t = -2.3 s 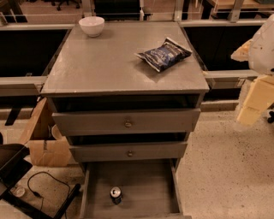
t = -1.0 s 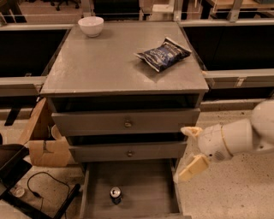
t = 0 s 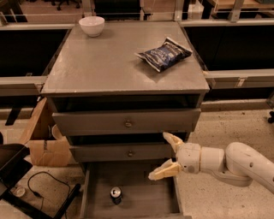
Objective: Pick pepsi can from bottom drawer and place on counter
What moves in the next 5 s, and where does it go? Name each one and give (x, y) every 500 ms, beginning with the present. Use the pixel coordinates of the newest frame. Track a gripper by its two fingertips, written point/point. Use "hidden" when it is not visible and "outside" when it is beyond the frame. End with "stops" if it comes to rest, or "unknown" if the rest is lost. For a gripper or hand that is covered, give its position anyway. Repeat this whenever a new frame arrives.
robot gripper: (149, 177)/(164, 134) (147, 178)/(161, 135) (143, 183)/(155, 140) (143, 193)/(150, 151) (143, 199)/(149, 157) (139, 201)/(147, 161) (127, 203)/(134, 164) (114, 205)/(121, 167) (107, 208)/(113, 171) (107, 211)/(113, 174) (109, 209)/(113, 177)

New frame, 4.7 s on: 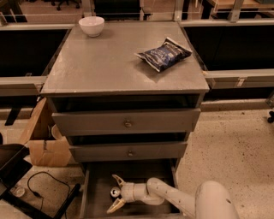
blue pepsi can: (116, 195) (116, 195) (117, 194) (124, 193) (140, 188) (156, 183) (165, 154) (160, 134) (158, 127) (139, 92) (125, 64)
robot gripper: (107, 212)/(113, 175) (109, 205)/(112, 180) (110, 201)/(112, 184) (116, 199)/(118, 183) (131, 194)/(133, 176) (146, 189)/(149, 170) (152, 158)/(157, 139) (147, 136)/(153, 118) (144, 130)/(149, 113) (125, 93)/(133, 75) (110, 64)/(121, 47)

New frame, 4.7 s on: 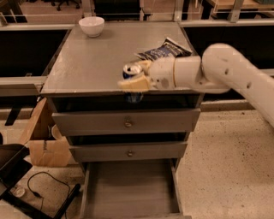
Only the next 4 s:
blue pepsi can: (133, 83) (122, 55) (113, 47) (106, 49) (102, 49) stops
robot gripper: (118, 84)/(127, 65) (106, 53)/(117, 38) (98, 44)/(109, 30) (92, 45)/(102, 34) (88, 46)/(98, 34) (87, 46)/(97, 34) (87, 46)/(97, 34) (84, 48)/(98, 30) (79, 48)/(100, 20)

